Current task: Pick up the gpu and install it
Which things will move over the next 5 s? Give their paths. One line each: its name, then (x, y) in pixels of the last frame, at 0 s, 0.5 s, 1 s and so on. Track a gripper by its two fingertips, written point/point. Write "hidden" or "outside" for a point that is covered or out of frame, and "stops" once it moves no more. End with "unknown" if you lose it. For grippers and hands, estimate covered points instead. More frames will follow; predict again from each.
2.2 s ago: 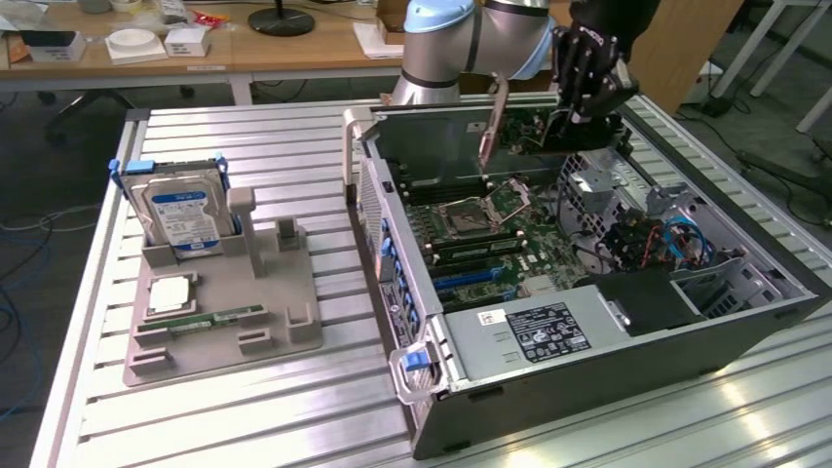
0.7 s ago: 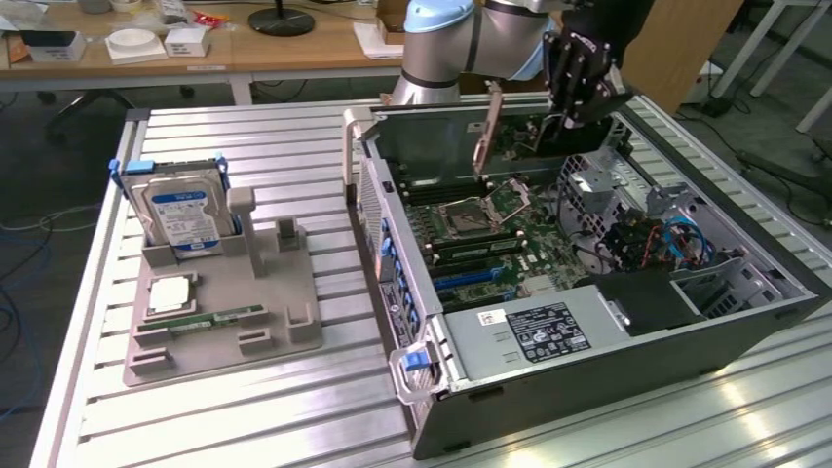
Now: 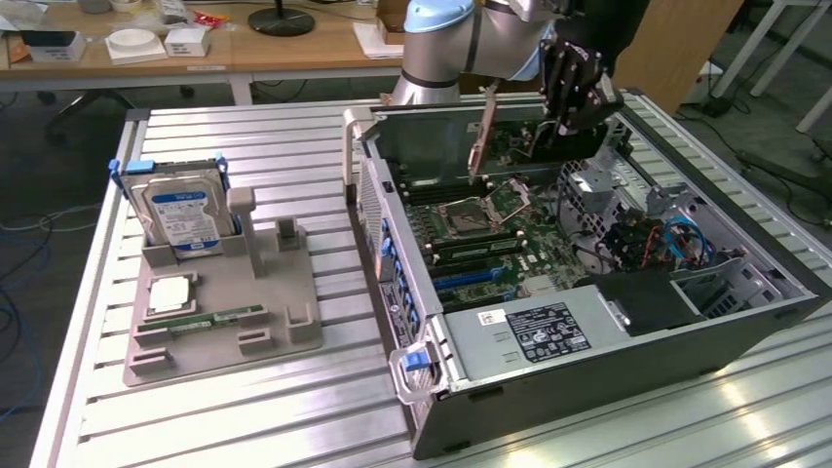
graphics card with metal bracket: (541, 133) (537, 136) (532, 140) (526, 144) (520, 148) (513, 153) (510, 156) (508, 159) (506, 162) (505, 165) (503, 168)
gripper: (547, 141)/(553, 150) (545, 144)/(551, 153) (539, 146)/(545, 155) (531, 152)/(537, 161) (529, 154)/(535, 163) (521, 158)/(527, 167) (514, 161)/(519, 170) (511, 164)/(517, 173) (510, 167)/(516, 176) stops

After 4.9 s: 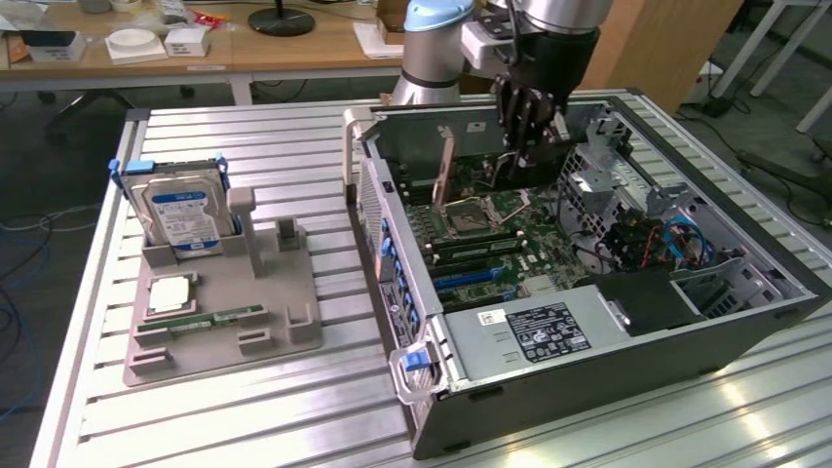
graphics card with metal bracket: (503, 168) (501, 171) (500, 175) (499, 178) (497, 182) (495, 186) (492, 190) (491, 193) (490, 197) (488, 201) (486, 206)
gripper: (508, 171)/(514, 180) (507, 175)/(514, 184) (508, 179)/(514, 188) (507, 182)/(513, 192) (508, 185)/(513, 195) (502, 188)/(508, 198) (497, 192)/(503, 201) (499, 197)/(505, 207) (496, 201)/(502, 211) (495, 205)/(500, 215) (494, 210)/(499, 220)

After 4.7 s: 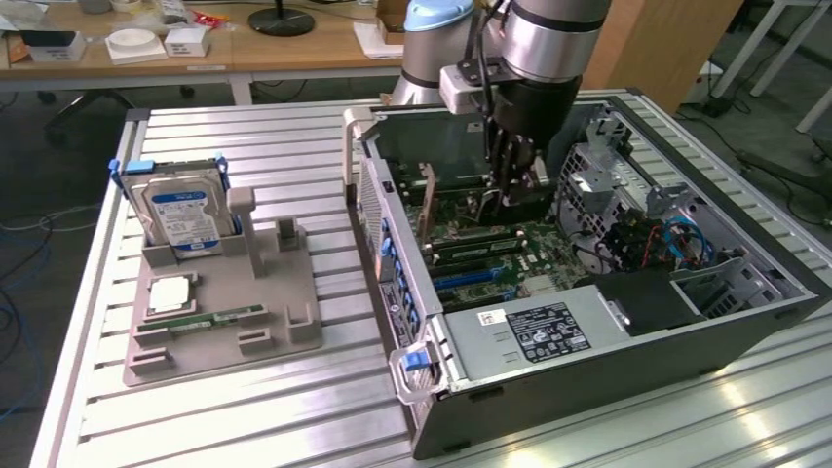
graphics card with metal bracket: (487, 203) (485, 208) (482, 213) (480, 218) (481, 223) (480, 228) (478, 233) (475, 237) (473, 240) (472, 243) (470, 246)
gripper: (495, 207)/(500, 217) (493, 212)/(498, 222) (490, 217)/(495, 227) (487, 221)/(492, 231) (488, 228)/(493, 239) (487, 232)/(492, 243) (485, 236)/(490, 246) (482, 239)/(486, 249) (482, 242)/(486, 253) stops

